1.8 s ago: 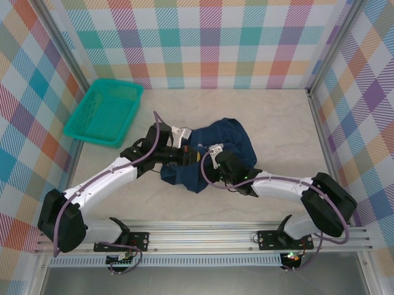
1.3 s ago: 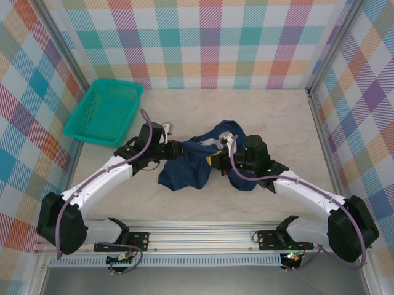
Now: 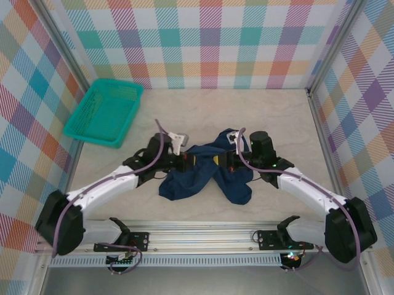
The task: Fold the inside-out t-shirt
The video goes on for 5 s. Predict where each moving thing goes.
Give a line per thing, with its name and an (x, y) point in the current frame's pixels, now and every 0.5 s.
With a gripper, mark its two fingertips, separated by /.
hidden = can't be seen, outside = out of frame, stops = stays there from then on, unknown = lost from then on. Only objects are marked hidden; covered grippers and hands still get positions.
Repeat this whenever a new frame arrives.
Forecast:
robot's left gripper: (194, 159)/(194, 159) (190, 151)/(190, 151) (190, 156)/(190, 156) (190, 156)/(190, 156) (190, 156)/(190, 156) (180, 152)/(180, 152) (177, 157)/(185, 159) (185, 149)/(191, 150) (187, 148)/(190, 148) (193, 143)/(193, 143) (192, 147)/(192, 147)
robot's right gripper: (215, 158)/(215, 158) (224, 154)/(229, 152) (208, 160)/(213, 153) (206, 157)/(211, 150) (203, 155)/(207, 149) (206, 147)/(206, 147) (203, 146)/(203, 146) (203, 146)/(203, 146) (203, 147)/(203, 147) (211, 145)/(211, 145) (212, 156)/(217, 151)

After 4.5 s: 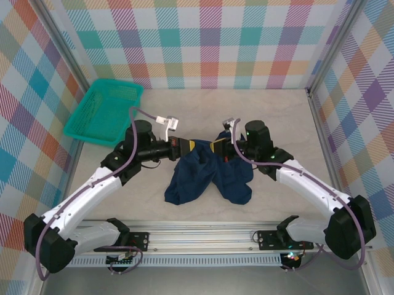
robot's left gripper: (193, 143)/(193, 143) (192, 147)/(192, 147) (191, 154)/(191, 154) (183, 153)/(183, 153) (174, 157)/(178, 154) (178, 165)/(183, 163) (184, 154)/(184, 154) (185, 154)/(185, 154) (185, 154)/(185, 154) (170, 152)/(170, 152) (163, 164)/(167, 161)
robot's right gripper: (211, 145)/(211, 145) (211, 157)/(217, 152) (199, 167)/(205, 160) (198, 156)/(198, 156) (197, 158)/(197, 158) (197, 156)/(197, 156) (208, 151)/(214, 149) (197, 169)/(201, 163) (190, 162)/(198, 156) (200, 155)/(200, 155) (195, 160)/(195, 160)

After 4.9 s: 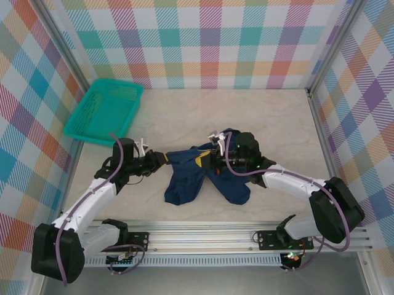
robot's left gripper: (166, 160)/(167, 159) (168, 164)/(176, 162) (185, 161)/(187, 161) (190, 157)/(190, 157) (191, 158)/(191, 158) (191, 159)/(191, 159) (175, 157)/(182, 156) (177, 165)/(192, 169) (173, 161)/(183, 163) (175, 157)/(175, 157) (175, 162)/(175, 162)
robot's right gripper: (196, 159)/(196, 159) (195, 161)/(195, 161) (195, 162)/(195, 162) (202, 161)/(207, 157) (197, 172)/(202, 164) (191, 167)/(196, 161) (202, 155)/(202, 155) (202, 155)/(202, 155) (203, 156)/(203, 156) (209, 153)/(209, 153) (216, 150)/(216, 150)

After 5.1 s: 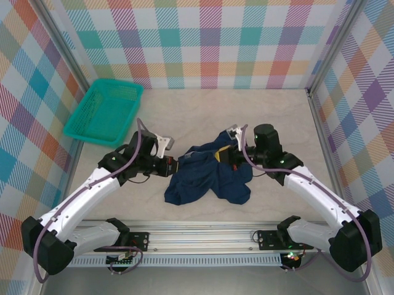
navy blue t-shirt: (212, 170) (212, 171) (212, 172) (211, 170) (198, 115) (197, 137) (196, 146) (195, 145) (195, 145) (197, 146) (200, 151)
robot's left gripper: (177, 167)/(177, 167) (176, 175)/(188, 176) (176, 159)/(187, 155) (189, 154)/(189, 154) (179, 119)/(180, 119) (170, 167)/(182, 168) (142, 163)/(156, 158) (149, 164)/(162, 161) (172, 155)/(186, 160) (195, 147)/(195, 147) (198, 151)/(198, 151)
robot's right gripper: (216, 154)/(216, 154) (225, 164)/(234, 162) (217, 145)/(229, 143) (224, 140)/(224, 140) (236, 109)/(238, 108) (215, 165)/(224, 160) (189, 183)/(196, 175) (198, 170)/(198, 170) (206, 145)/(206, 145) (212, 147)/(212, 147) (223, 137)/(224, 137)

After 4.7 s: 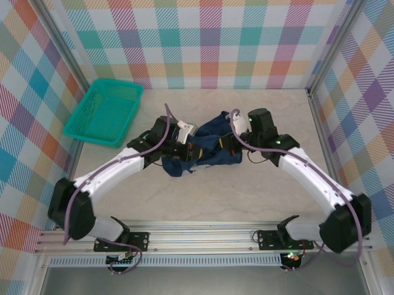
navy blue t-shirt: (198, 146) (201, 154) (202, 158) stops
robot's left gripper: (201, 153)/(202, 153) (197, 152)/(197, 152) (196, 153)/(197, 153) (171, 150)/(174, 150) (181, 159)/(193, 162) (204, 157)/(205, 157) (204, 148)/(204, 148) (204, 150)/(204, 150) (204, 151)/(204, 151) (202, 150)/(202, 150) (191, 146)/(192, 146)
robot's right gripper: (220, 141)/(220, 141) (224, 141)/(228, 139) (214, 166)/(225, 160) (213, 153)/(213, 153) (211, 153)/(211, 153) (214, 154)/(214, 154) (223, 154)/(227, 153) (213, 163)/(217, 160) (206, 157)/(209, 154) (206, 156)/(206, 156) (210, 150)/(210, 150)

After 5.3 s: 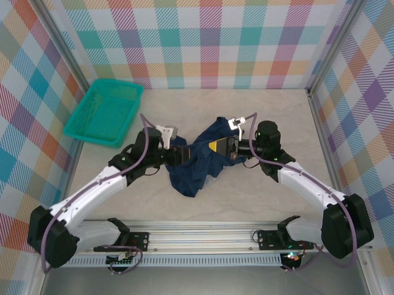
robot's left gripper: (180, 151)/(189, 152) (197, 154)/(204, 157) (205, 151)/(205, 151) (204, 150)/(204, 150) (203, 149)/(204, 149) (204, 149)/(204, 149) (204, 149)/(204, 149) (204, 149)/(204, 149) (197, 146)/(197, 146) (191, 150)/(196, 150) (204, 161)/(208, 162)
robot's right gripper: (210, 145)/(210, 145) (211, 145)/(211, 145) (222, 143)/(222, 143) (225, 146)/(226, 146) (221, 162)/(227, 157) (221, 168)/(228, 163) (220, 169)/(223, 167) (218, 168)/(222, 166) (221, 162)/(221, 162) (222, 151)/(222, 151) (221, 149)/(221, 149)

